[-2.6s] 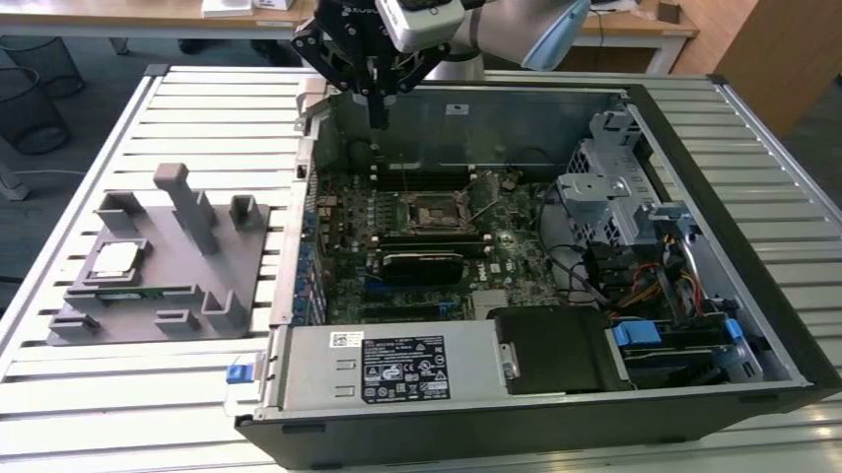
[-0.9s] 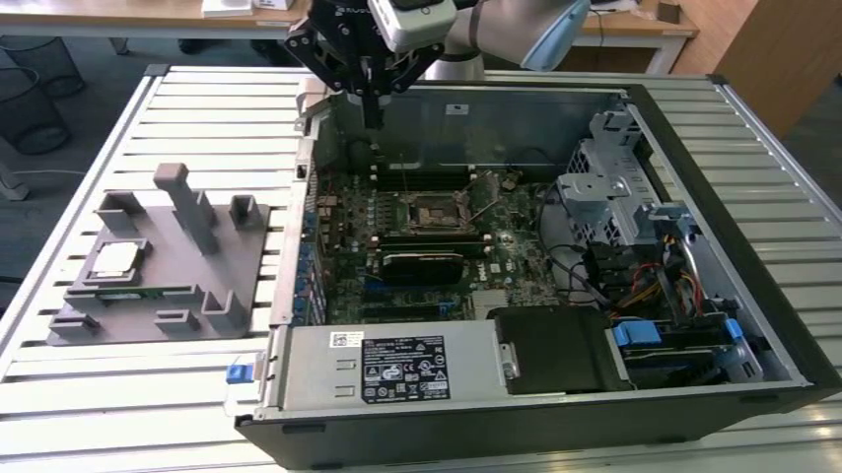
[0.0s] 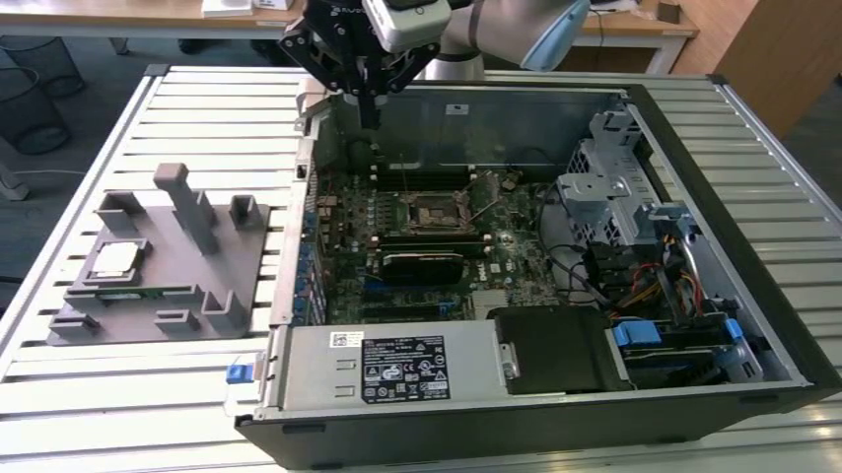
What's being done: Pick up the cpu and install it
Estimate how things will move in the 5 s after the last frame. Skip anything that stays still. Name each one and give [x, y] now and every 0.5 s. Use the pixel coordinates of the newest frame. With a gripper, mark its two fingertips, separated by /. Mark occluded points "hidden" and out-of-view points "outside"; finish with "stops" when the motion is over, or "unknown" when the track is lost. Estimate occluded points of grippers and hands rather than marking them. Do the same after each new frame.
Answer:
gripper: [371, 133]/[370, 133] [369, 133]/[368, 133] [366, 133]/[366, 133] [364, 134]/[364, 133] [362, 134]/[362, 133] [361, 134]/[360, 133] [359, 134]/[358, 134] [357, 134]/[356, 134] [355, 134]/[354, 134] stops

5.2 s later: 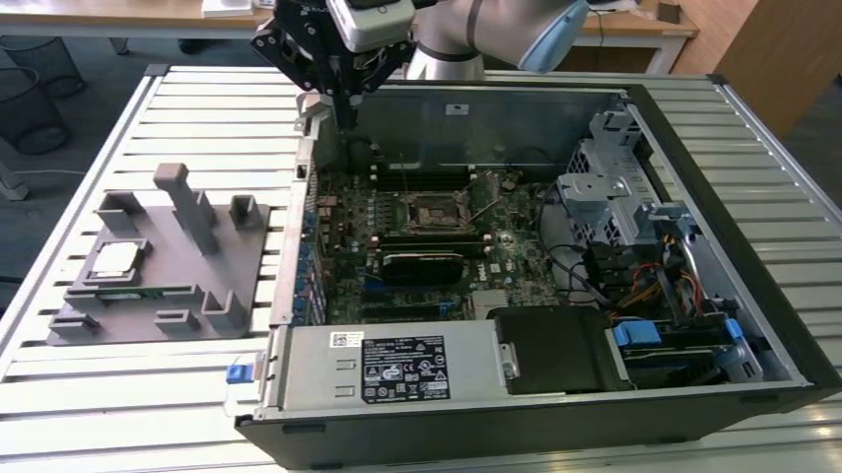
gripper: [349, 134]/[348, 134] [345, 134]/[344, 134] [341, 134]/[341, 134] [338, 134]/[337, 134] [331, 134]/[330, 134] [324, 134]/[324, 134] [319, 134]/[319, 134] [315, 134]/[314, 134] [310, 134]/[310, 134] [306, 134]/[305, 134] [301, 134]/[301, 134]

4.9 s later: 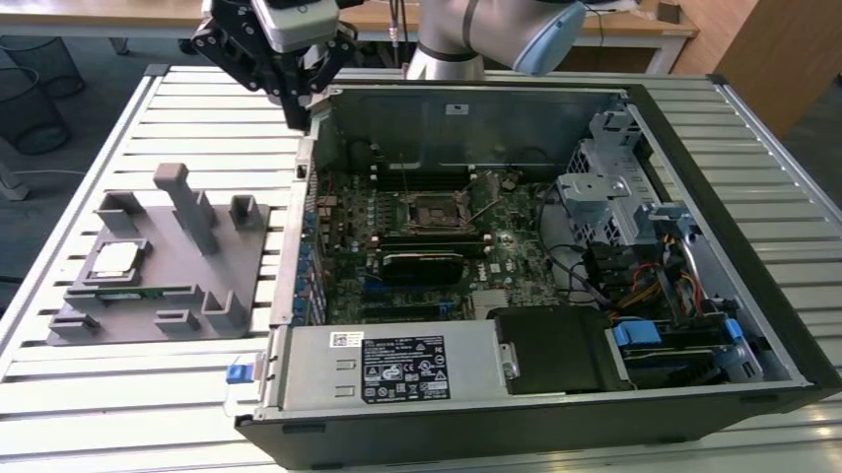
gripper: [302, 134]/[302, 134] [298, 134]/[297, 134] [294, 134]/[293, 134] [289, 134]/[289, 134] [285, 135]/[285, 135] [281, 135]/[280, 135] [276, 135]/[276, 135] [271, 135]/[271, 135] [265, 135]/[265, 135] [258, 135]/[258, 135] [252, 135]/[251, 135]

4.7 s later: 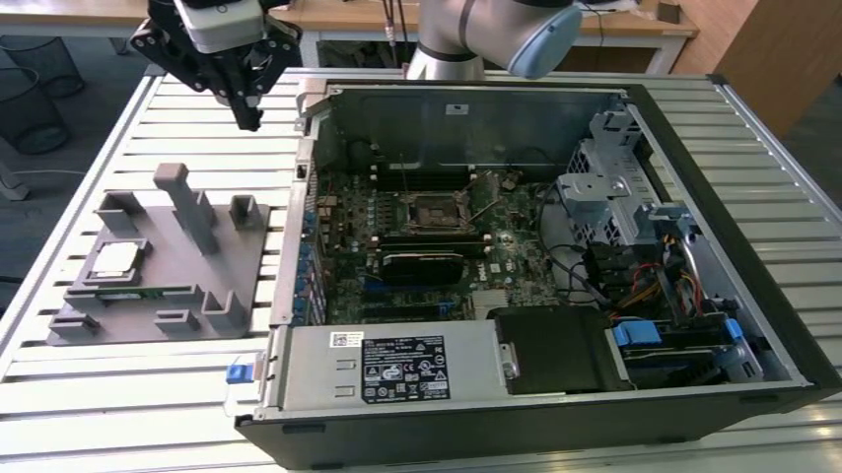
gripper: [256, 135]/[255, 135] [250, 135]/[249, 135] [243, 135]/[243, 135] [238, 135]/[237, 135] [232, 135]/[231, 135] [226, 136]/[225, 136] [221, 136]/[220, 136] [215, 136]/[214, 136] [209, 136]/[208, 136] [201, 136]/[200, 136] [190, 138]/[190, 138]

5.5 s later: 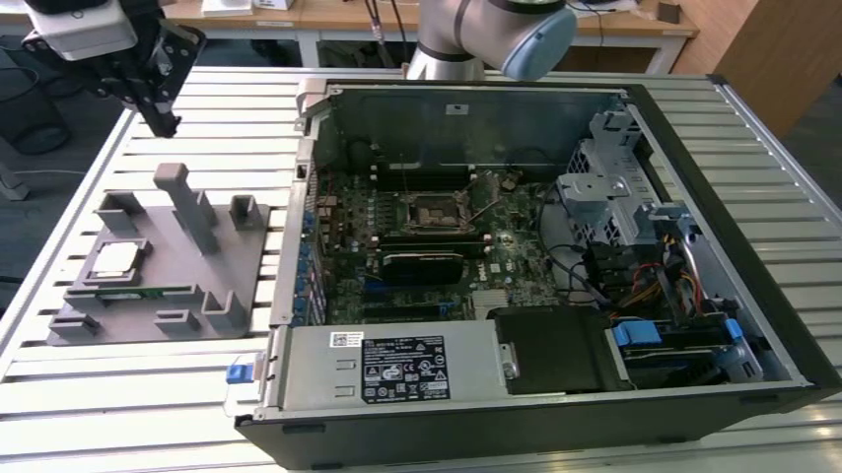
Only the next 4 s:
gripper: [175, 141]/[175, 141] [165, 143]/[165, 143] [157, 143]/[156, 143] [144, 144]/[143, 144] [129, 144]/[129, 144] [113, 145]/[113, 145] [103, 146]/[102, 146] [92, 148]/[91, 148] [80, 152]/[79, 152]

